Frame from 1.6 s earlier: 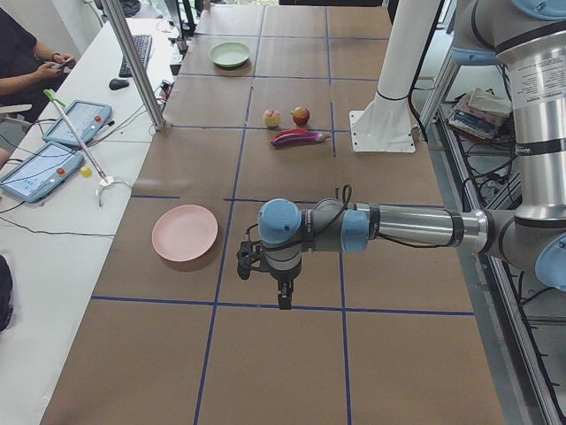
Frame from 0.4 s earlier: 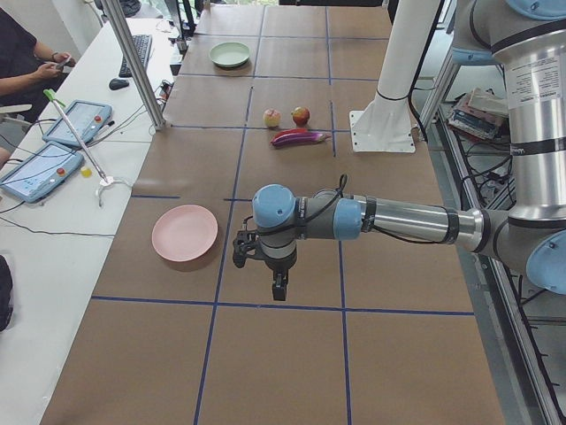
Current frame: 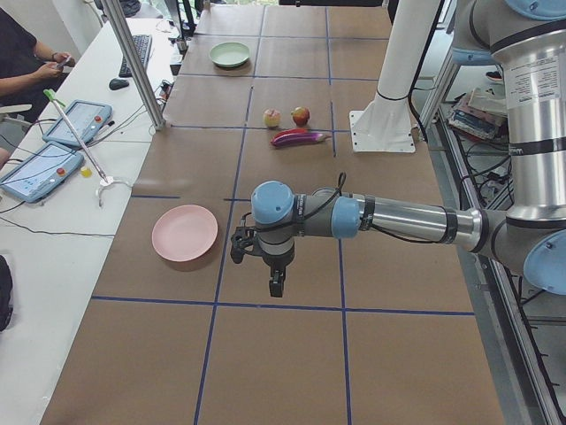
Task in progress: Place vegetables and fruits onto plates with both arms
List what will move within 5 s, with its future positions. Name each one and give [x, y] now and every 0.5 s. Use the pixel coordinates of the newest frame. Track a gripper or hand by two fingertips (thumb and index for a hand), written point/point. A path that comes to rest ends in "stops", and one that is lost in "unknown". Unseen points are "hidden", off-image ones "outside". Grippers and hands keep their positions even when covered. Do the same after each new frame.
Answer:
robot's right gripper: [301, 12]/[299, 5] [301, 13]/[300, 6] [301, 14]/[300, 7] [301, 15]/[300, 8] [300, 16]/[299, 9] [291, 27]/[290, 22] [287, 49]/[287, 44] [291, 80]/[293, 74] [294, 103]/[297, 93] [294, 116]/[297, 105] [297, 124]/[300, 111]

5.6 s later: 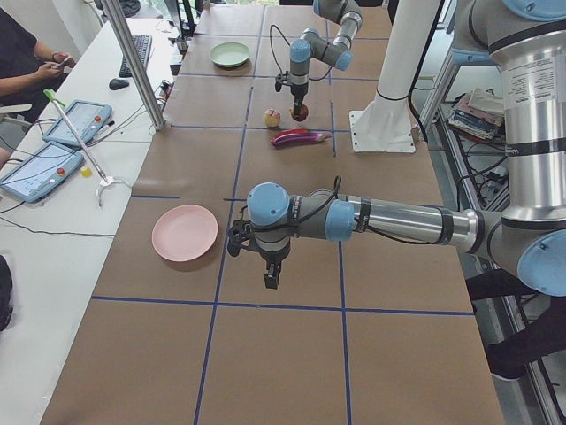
red pomegranate: [300, 112] [277, 89] [254, 65] [240, 49] stops
human hand on the right: [64, 60]/[70, 64] [60, 55]/[66, 56] [57, 49]/[63, 49] [30, 28]/[33, 25] [2, 9]/[0, 3] [2, 10]/[0, 4] [2, 12]/[0, 5] [2, 12]/[0, 5] [35, 32]/[32, 25] [51, 48]/[52, 47] [62, 60]/[67, 64]
robot's right gripper: [298, 121]/[300, 110] [284, 92]/[286, 82] [255, 66]/[257, 57] [239, 58]/[241, 49] [241, 55]/[242, 46] [238, 53]/[240, 44] [253, 80]/[259, 73] [266, 104]/[272, 96] [270, 116]/[276, 106] [270, 120]/[276, 110] [269, 124]/[275, 113]

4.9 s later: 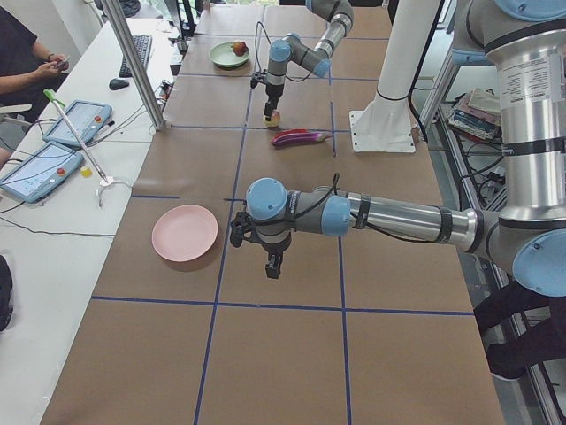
yellow-pink peach: [272, 118] [266, 108] [253, 84] [239, 61] [236, 55] [234, 54] stops
purple eggplant: [300, 138] [300, 138] [300, 138] [300, 138] [300, 138] [300, 138] [300, 138] [300, 138] [300, 138] [289, 142] [256, 153]
robot's left gripper: [277, 273]/[283, 243] [277, 272]/[283, 243] [277, 272]/[283, 243] [276, 268]/[282, 239] [267, 241]/[274, 214] [262, 187]/[266, 164] [283, 151]/[283, 133] [307, 146]/[310, 131] [308, 145]/[311, 130] [312, 144]/[315, 133] [301, 141]/[301, 136]
robot's right gripper: [269, 123]/[275, 113] [269, 127]/[274, 118] [263, 108]/[268, 101] [240, 71]/[243, 63] [233, 55]/[234, 46] [232, 54]/[235, 45] [228, 49]/[231, 39] [235, 44]/[237, 36] [238, 44]/[241, 37] stops

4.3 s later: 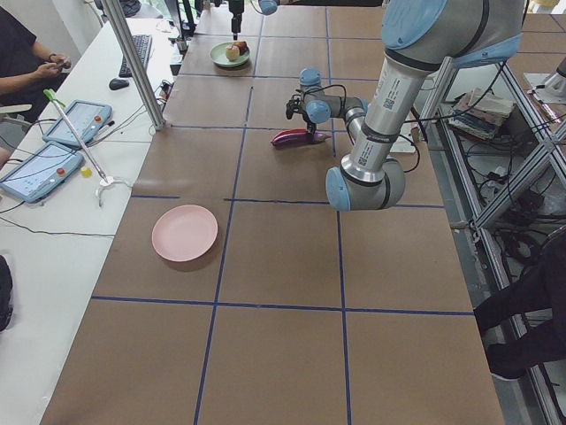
purple eggplant: [300, 138] [267, 149] [234, 160] [207, 178] [187, 208] [174, 227] stops
red chili pepper: [289, 133] hidden hidden hidden hidden [289, 133] [289, 133] [289, 133] [289, 133] [281, 135] [256, 141]
robot's left gripper: [311, 145]/[314, 131] [310, 142]/[311, 136] [267, 148]/[267, 143] [212, 188]/[212, 183] [188, 215]/[189, 208] [196, 209]/[197, 190] [244, 163]/[243, 144] [275, 131]/[277, 114] [290, 137]/[296, 124] [296, 138]/[301, 128] [288, 133]/[290, 129]
robot's right gripper: [238, 44]/[241, 37] [239, 44]/[242, 37] [246, 42]/[249, 35] [260, 38]/[262, 32] [262, 38]/[264, 31] stops

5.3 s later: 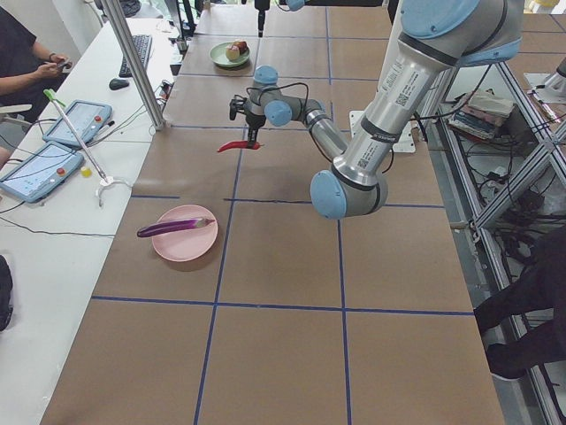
red chili pepper: [240, 145] [212, 184] [185, 223] [178, 236] stops
robot's left gripper: [251, 148]/[252, 144] [198, 192]/[197, 188] [185, 224]/[185, 218] [185, 232]/[187, 214] [184, 242]/[193, 220] [179, 260]/[194, 233] [239, 306]/[250, 275] [282, 307]/[286, 274] [283, 302]/[285, 270] [282, 299]/[285, 268] [279, 297]/[283, 266]
robot's right gripper: [263, 41]/[264, 35] [263, 41]/[264, 34] [263, 40]/[264, 34] [263, 40]/[264, 33] [267, 38]/[269, 31] [272, 25]/[273, 19] [280, 15]/[281, 8] [290, 6]/outside [305, 6]/outside stops

